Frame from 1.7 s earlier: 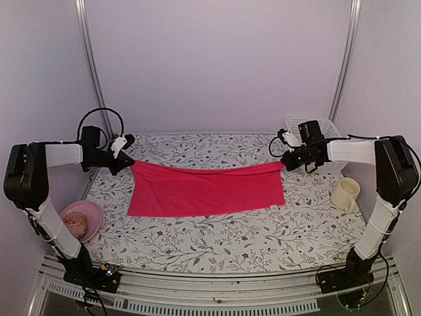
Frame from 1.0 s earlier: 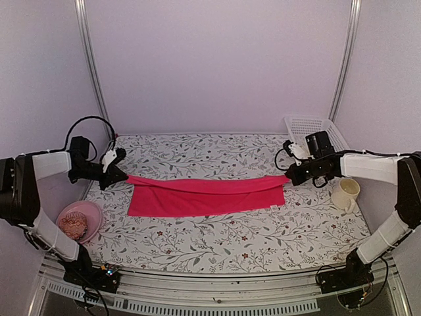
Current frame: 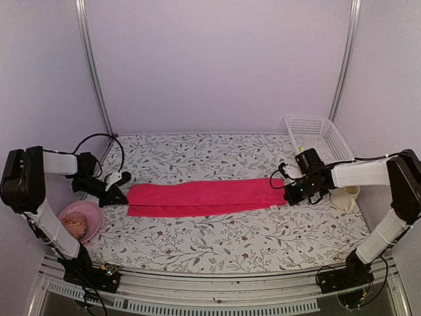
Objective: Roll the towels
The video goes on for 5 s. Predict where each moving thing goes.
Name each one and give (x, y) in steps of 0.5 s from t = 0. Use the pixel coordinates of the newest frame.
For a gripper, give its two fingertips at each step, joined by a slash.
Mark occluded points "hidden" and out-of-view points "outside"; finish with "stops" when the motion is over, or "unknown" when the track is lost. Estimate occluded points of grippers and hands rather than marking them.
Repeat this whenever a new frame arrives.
robot's left gripper: (127, 202)/(127, 202) (128, 210)/(128, 210) (127, 201)/(127, 218) (121, 172)/(127, 186) (131, 175)/(135, 183) (138, 184)/(141, 191) (135, 185)/(139, 189) (128, 178)/(136, 186) (128, 177)/(138, 186) (127, 181)/(137, 190) (127, 182)/(137, 191)
robot's right gripper: (285, 197)/(285, 197) (286, 200)/(286, 200) (285, 200)/(294, 196) (280, 175)/(294, 171) (274, 180)/(287, 177) (279, 181)/(282, 180) (284, 174)/(284, 174) (279, 174)/(288, 171) (218, 177)/(224, 171) (188, 202)/(193, 193) (186, 207)/(190, 198)

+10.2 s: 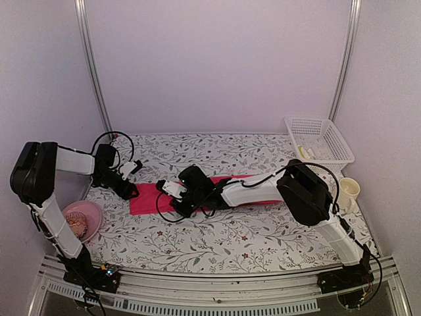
robot's left gripper: (129, 186)/(138, 195) (128, 187)/(137, 195) (126, 183)/(135, 191) (122, 181)/(134, 192) (121, 180)/(132, 195) (123, 190)/(132, 205) (122, 189)/(132, 203) (122, 188)/(133, 201) (123, 193)/(132, 205) (124, 194)/(132, 205) (118, 192)/(128, 209)
robot's right gripper: (171, 205)/(171, 205) (171, 207)/(171, 205) (171, 208)/(172, 206) (170, 207)/(170, 207) (169, 209)/(170, 209) (167, 207)/(168, 206) (168, 214)/(170, 209) (182, 194)/(187, 188) (222, 179)/(228, 174) (227, 183)/(233, 179) (227, 183)/(234, 178)

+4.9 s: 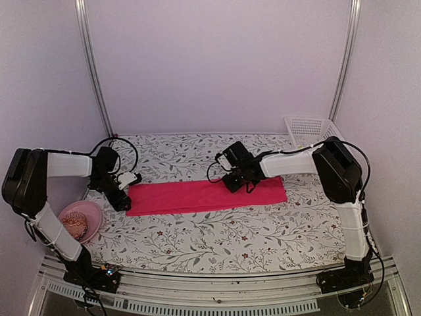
robot's left gripper: (119, 193)/(129, 209) (122, 169)/(135, 184) (127, 177)/(140, 190) (127, 178)/(141, 191) (127, 179)/(141, 193) (127, 178)/(140, 191) (125, 178)/(138, 191) (123, 175)/(137, 189) (123, 174)/(137, 189) (121, 177)/(135, 192) (117, 171)/(131, 186)
robot's right gripper: (228, 183)/(234, 178) (204, 191)/(206, 187) (191, 206)/(193, 201) (188, 208)/(190, 203) (187, 207)/(190, 202) (187, 207)/(188, 205) (188, 208)/(189, 206) (188, 209)/(189, 208) (187, 209)/(187, 209) (185, 213)/(187, 209) (190, 195)/(192, 192)

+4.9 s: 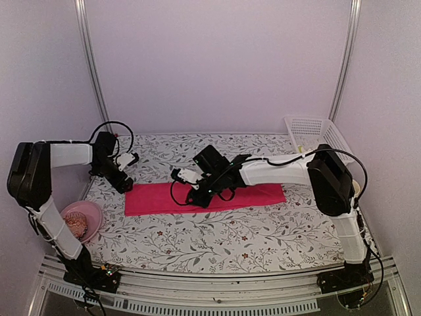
robot's left gripper: (117, 175)/(131, 189) (125, 176)/(136, 187) (126, 180)/(131, 185) (120, 170)/(132, 182) (156, 164)/(166, 179) (179, 168)/(187, 185) (180, 166)/(187, 182) (174, 164)/(184, 184) (147, 173)/(157, 190) (137, 184)/(148, 202) (137, 185)/(148, 203)
robot's right gripper: (188, 202)/(191, 197) (205, 188)/(205, 187) (212, 199)/(213, 199) (218, 198)/(220, 196) (240, 186)/(240, 186) (237, 200)/(237, 200) (238, 204)/(239, 204) (240, 194)/(244, 192) (257, 181)/(260, 179) (269, 186)/(271, 185) (272, 185)/(275, 184)

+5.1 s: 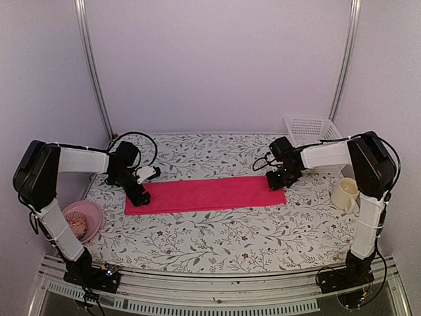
pink towel: (205, 195) (205, 195) (205, 195) (203, 194) (210, 193) (218, 192) (218, 193) (210, 194) (207, 195) stops
robot's left gripper: (137, 185)/(148, 202) (136, 164)/(148, 182) (125, 169)/(138, 187) (124, 168)/(138, 186) (123, 168)/(137, 186) (123, 169)/(137, 186) (122, 170)/(136, 187) stops
robot's right gripper: (270, 185)/(277, 183) (277, 179)/(290, 177) (274, 195)/(287, 194) (271, 191)/(274, 191) (285, 188)/(286, 188) (298, 163)/(298, 163) (233, 169)/(234, 168) (196, 177)/(196, 177) (187, 180)/(188, 180) (181, 185)/(181, 185) (168, 192)/(176, 188)

